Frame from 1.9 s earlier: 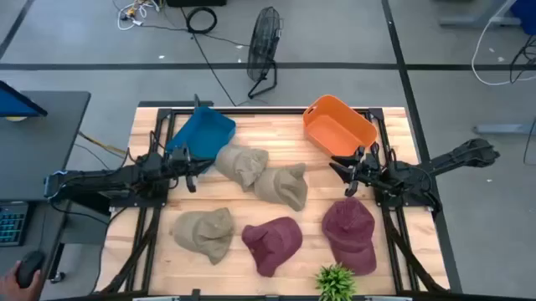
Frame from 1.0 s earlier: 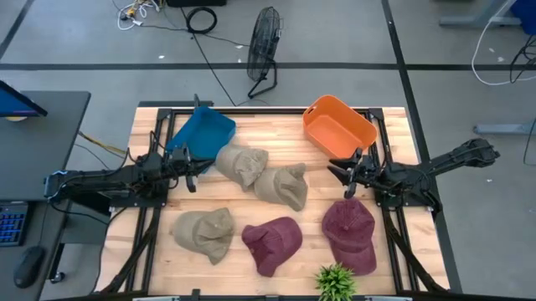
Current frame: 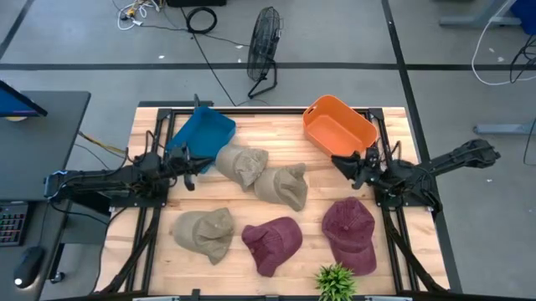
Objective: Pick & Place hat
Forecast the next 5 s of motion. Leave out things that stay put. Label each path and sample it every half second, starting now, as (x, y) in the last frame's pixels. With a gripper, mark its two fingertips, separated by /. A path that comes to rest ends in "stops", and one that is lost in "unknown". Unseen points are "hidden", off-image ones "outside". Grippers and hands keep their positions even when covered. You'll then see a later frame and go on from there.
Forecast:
robot's left gripper: (214, 158)/(214, 159) (210, 160)/(210, 161) (209, 153)/(209, 156) (219, 189)/(221, 194) (203, 218)/(208, 223) (204, 220)/(213, 229) (206, 223)/(218, 233) (210, 218)/(220, 229) (217, 223)/(219, 225) (210, 228)/(214, 236) (202, 226)/(206, 239)
robot's right gripper: (332, 159)/(332, 156) (337, 146)/(337, 142) (336, 146)/(338, 140) (335, 151)/(335, 145) (328, 155)/(329, 149) (322, 160)/(323, 154) stops

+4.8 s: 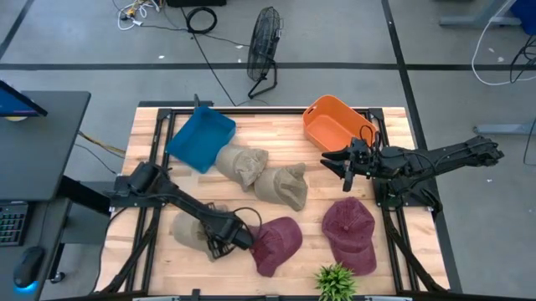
tan baseball cap: (201, 231) (201, 231) (202, 232) (219, 197) (212, 156) (204, 133) stops
robot's left gripper: (206, 226)/(210, 240) (206, 233)/(207, 236) (211, 233)/(211, 234) (216, 202)/(216, 202) (213, 133)/(213, 133) (201, 126)/(201, 127) (205, 128)/(206, 128) (210, 130)/(215, 130) (213, 117)/(218, 118) (227, 128)/(227, 128) (223, 130)/(223, 130)

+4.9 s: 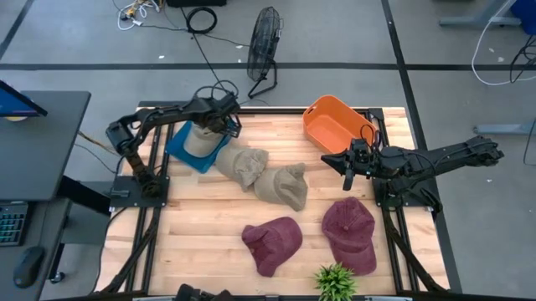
tan baseball cap: (242, 166) (242, 166) (242, 165) (242, 165) (241, 164) (241, 154) (234, 121) (212, 126) (203, 130) (202, 138) (205, 138)
robot's left gripper: (223, 129)/(223, 129) (225, 120)/(225, 120) (237, 152)/(242, 157) (242, 171)/(251, 182) (244, 171)/(250, 178) (246, 163)/(246, 163) (225, 128)/(226, 128) (220, 126)/(220, 126) (201, 134)/(202, 134) (207, 138)/(209, 138) (214, 138)/(221, 139)

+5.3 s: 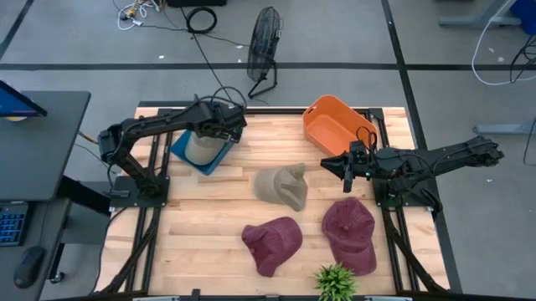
robot's left gripper: (215, 127)/(223, 130) (222, 140)/(222, 140) (218, 142)/(218, 142) (228, 142)/(228, 142) (233, 134)/(233, 134) (251, 171)/(255, 177) (254, 188)/(259, 195) (254, 186)/(259, 193) (253, 186)/(259, 193) (253, 185)/(259, 192) (258, 174)/(264, 181)
robot's right gripper: (320, 164)/(321, 161) (321, 164)/(321, 161) (321, 164)/(321, 161) (321, 164)/(321, 161) (321, 164)/(322, 162) (320, 170)/(321, 165) (310, 182)/(311, 174) (297, 184)/(300, 175) (293, 183)/(296, 175) (296, 185)/(296, 185) (294, 175)/(294, 174)

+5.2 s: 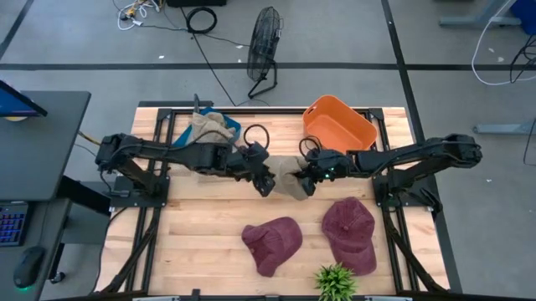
tan baseball cap: (285, 176) (283, 176) (284, 179) (281, 183) (282, 181) (282, 180) (278, 178) (269, 173) (206, 145) (199, 145) (206, 139)
robot's left gripper: (269, 168)/(275, 175) (279, 166)/(287, 177) (283, 168)/(290, 176) (285, 168)/(290, 174) (282, 169)/(289, 179) (281, 171)/(286, 179) (284, 174)/(284, 175) (268, 170)/(268, 170) (211, 143)/(212, 143) (197, 144)/(198, 144) (205, 137)/(206, 137)

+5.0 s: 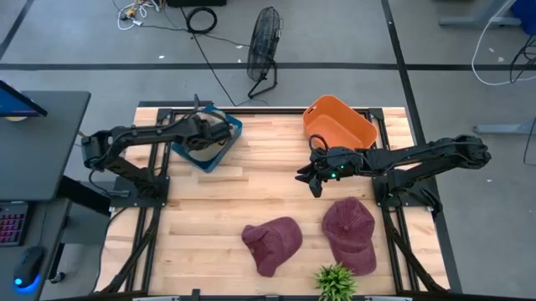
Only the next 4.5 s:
robot's left gripper: (205, 137)/(206, 137) (201, 142)/(204, 141) (196, 145)/(206, 144) (226, 137)/(235, 140) (253, 166)/(260, 172) (277, 186)/(282, 194) stops
robot's right gripper: (296, 178)/(297, 172) (296, 178)/(298, 172) (296, 178)/(298, 172) (297, 184)/(298, 179) (310, 188)/(310, 181) (348, 217)/(347, 209) (356, 222)/(356, 215) (357, 228)/(353, 220) (351, 224)/(348, 217) (343, 228)/(343, 228)

